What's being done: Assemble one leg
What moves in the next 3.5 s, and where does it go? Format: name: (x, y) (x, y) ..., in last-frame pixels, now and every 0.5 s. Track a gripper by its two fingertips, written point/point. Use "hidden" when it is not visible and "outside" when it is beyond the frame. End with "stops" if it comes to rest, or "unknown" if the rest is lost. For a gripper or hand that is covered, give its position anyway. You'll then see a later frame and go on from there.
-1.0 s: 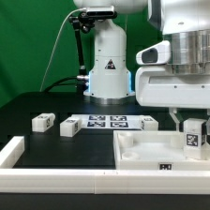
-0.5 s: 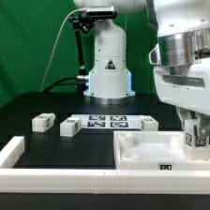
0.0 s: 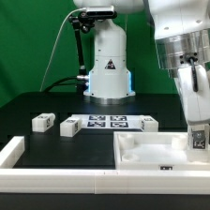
white table leg with tags: (198, 141) (198, 141) (198, 141) (198, 141) (197, 142) (182, 142) (172, 141) (170, 141)
white square tabletop: (164, 153) (164, 153) (164, 153) (164, 153) (163, 153) (150, 151) (145, 150) (144, 150)
gripper: (196, 132)/(198, 137) (191, 129)/(207, 140) (180, 133)/outside (177, 136)/outside (187, 135)/(205, 135) (177, 135)/(195, 136) (160, 133)/(175, 137) (153, 132)/(183, 139)

